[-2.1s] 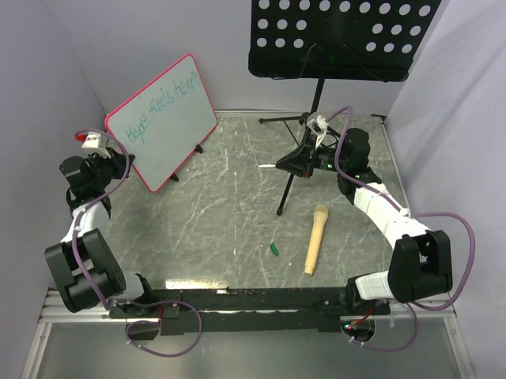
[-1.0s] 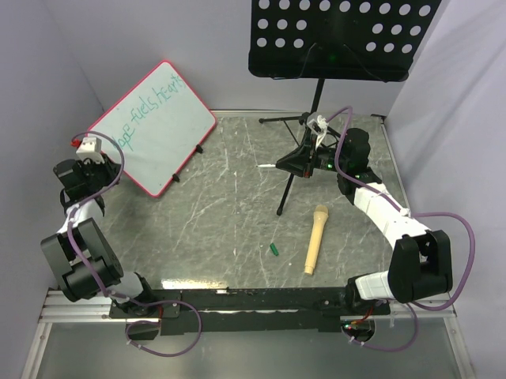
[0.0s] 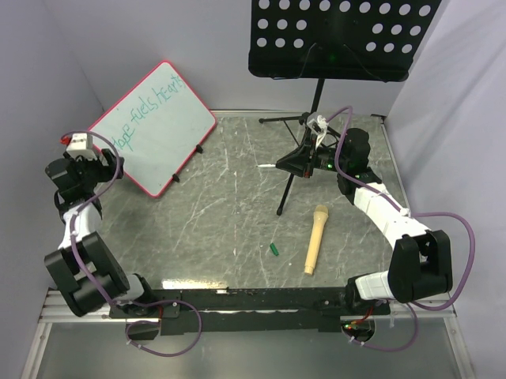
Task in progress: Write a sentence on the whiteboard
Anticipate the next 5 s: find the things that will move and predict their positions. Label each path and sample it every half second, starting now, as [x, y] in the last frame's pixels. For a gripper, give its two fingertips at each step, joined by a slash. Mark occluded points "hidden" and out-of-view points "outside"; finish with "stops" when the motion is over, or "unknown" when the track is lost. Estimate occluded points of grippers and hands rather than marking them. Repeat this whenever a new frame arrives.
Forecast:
white marker pen: [274, 166] [275, 169] [286, 180] [302, 190] [316, 187] [318, 188] [319, 188] [320, 188] [307, 197] [288, 208] [275, 210]
green marker cap: [274, 249] [274, 249] [274, 249] [274, 249] hidden [274, 249] [274, 249] [274, 249] [265, 233] [253, 213] [249, 209]
robot's left gripper: [98, 159]/[122, 158] [79, 163]/[105, 152] [185, 178]/[202, 171] [256, 251]/[277, 239] [275, 245]/[288, 239] [269, 247]/[283, 241] [268, 246]/[276, 243] [273, 245]/[276, 244] [257, 228]/[260, 227] [248, 210]/[249, 208] [244, 207]/[245, 205]
robot's right gripper: [276, 163]/[277, 162] [277, 164]/[277, 163] [286, 177]/[287, 175] [305, 188]/[306, 187] [318, 186]/[319, 184] [319, 186]/[321, 184] [320, 186]/[322, 184] [321, 186]/[322, 184] [319, 189]/[320, 188] [286, 208]/[287, 206] [269, 211]/[270, 209]

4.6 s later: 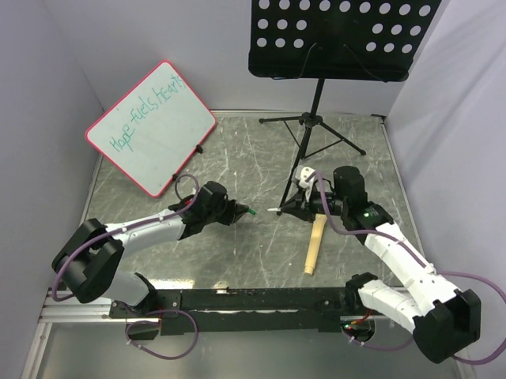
white marker pen: [282, 209] [273, 210] [267, 210] [265, 211] [258, 209] [251, 206] [248, 204] [253, 203] [260, 204] [263, 208] [266, 207]
green marker cap: [250, 211] [249, 209] [249, 208] [250, 208] [247, 207] hidden hidden hidden [249, 204] hidden [197, 216]
robot's left gripper: [246, 209]/[247, 207] [245, 208]/[245, 205] [246, 207]/[246, 205] [247, 207]/[247, 205] [245, 206]/[245, 204] [240, 199]/[240, 198] [243, 196]/[243, 195] [243, 191]/[242, 186] [205, 194]/[209, 177] [203, 215]/[217, 207] [189, 207]/[205, 204]
robot's right gripper: [281, 208]/[282, 206] [268, 209]/[269, 207] [266, 210]/[267, 208] [264, 210]/[265, 208] [257, 211]/[258, 209] [253, 205]/[254, 203] [250, 202]/[251, 200] [250, 203]/[251, 201] [260, 204]/[261, 202] [260, 208]/[261, 206] [263, 207]/[264, 206]

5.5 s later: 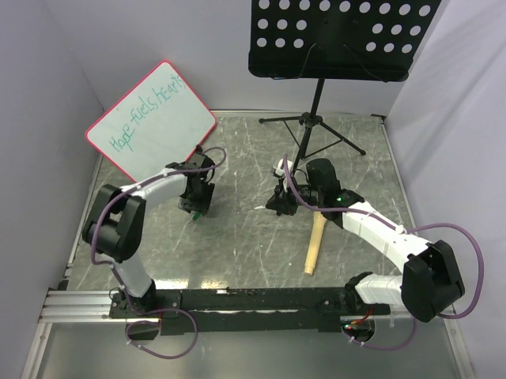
white marker pen: [268, 206] [269, 206] [268, 207] [259, 206] [244, 196] [243, 196] [242, 197] [240, 196] stops
green marker cap: [197, 216] [198, 216] [202, 216] [218, 197] stops
robot's left gripper: [191, 212]/[204, 214] [195, 213]/[204, 215] [203, 213]/[203, 213] [217, 194]/[217, 194] [214, 191]/[214, 191] stops
robot's right gripper: [266, 205]/[267, 203] [266, 205]/[267, 203] [266, 205]/[267, 203] [259, 204]/[260, 202] [243, 195]/[244, 193] [242, 195]/[243, 193] [242, 194]/[243, 192] [239, 195]/[240, 193] stops

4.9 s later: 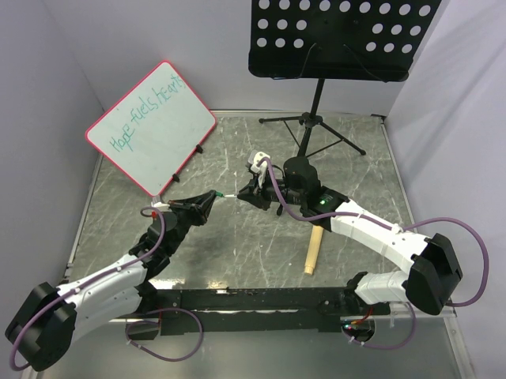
white marker pen: [237, 197] [237, 197] [236, 197] [235, 197] [233, 196] [231, 195] [229, 194] [231, 189] [233, 186] stops
green marker cap: [218, 194] [218, 194] [218, 194] [218, 194] [216, 192] [215, 191] [215, 189] [218, 184] [221, 179] stops
robot's left gripper: [214, 191]/[214, 191] [214, 192]/[214, 192] [214, 192]/[214, 192] [214, 192]/[214, 192] [212, 190]/[211, 190] [212, 190]/[212, 189] [211, 188]/[211, 188] [217, 181]/[217, 181] [220, 177]/[220, 177] stops
robot's right gripper: [237, 195]/[238, 193] [237, 195]/[238, 193] [237, 196]/[237, 194] [235, 196]/[236, 194] [232, 195]/[233, 193] [230, 194]/[231, 192] [226, 195]/[227, 193] [226, 189]/[227, 187] [228, 185]/[230, 183] stops

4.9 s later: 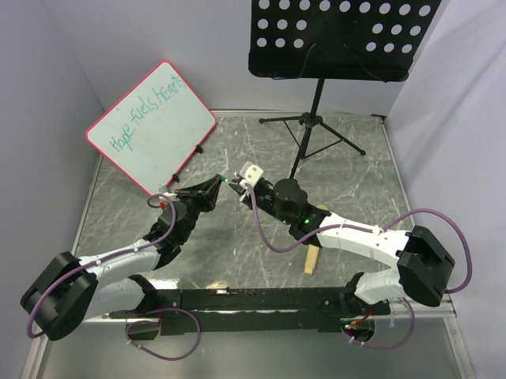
white marker pen: [235, 184] [236, 186] [242, 186] [255, 187] [254, 198] [256, 196] [257, 197] [257, 197] [260, 198] [262, 200] [262, 201]
green marker cap: [223, 178] [224, 180] [229, 182] [240, 187] [239, 202] [241, 200] [242, 201] [242, 201] [245, 203] [248, 206] [248, 208]
robot's left gripper: [221, 177]/[221, 176] [220, 182]/[220, 181] [223, 202]/[215, 191] [195, 193]/[201, 183] [208, 205]/[222, 202] [218, 205]/[230, 214] [230, 205]/[238, 213] [236, 204]/[242, 210] [240, 203]/[243, 206] [244, 207]/[244, 208] [247, 212]/[249, 212]
robot's right gripper: [229, 184]/[230, 182] [231, 185]/[233, 183] [236, 186]/[237, 184] [254, 185]/[255, 184] [253, 196]/[253, 195] [257, 193]/[257, 192] [258, 193]/[258, 192] [258, 194]/[257, 193] [257, 195]/[257, 195] stops

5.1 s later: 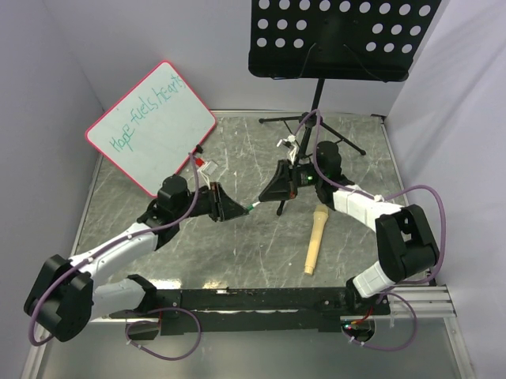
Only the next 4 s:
white marker pen: [262, 201] [259, 192] [250, 183] [248, 187] [248, 190] [249, 190] stops
green marker cap: [248, 208] [245, 196] hidden hidden hidden hidden hidden [264, 181] [264, 181]
robot's left gripper: [246, 210]/[249, 211] [195, 176]/[216, 178] [171, 191]/[195, 187] [158, 195]/[183, 190] [157, 196]/[182, 191] [161, 197]/[185, 193] [162, 197]/[187, 193] [156, 173]/[179, 171] [146, 176]/[170, 174]
robot's right gripper: [258, 199]/[257, 198] [257, 192]/[257, 190] [241, 172]/[242, 170] [245, 179]/[245, 178] [242, 182]/[243, 177] [241, 189]/[243, 180] [238, 199]/[241, 186] [276, 174]/[289, 151] [310, 161]/[336, 147]

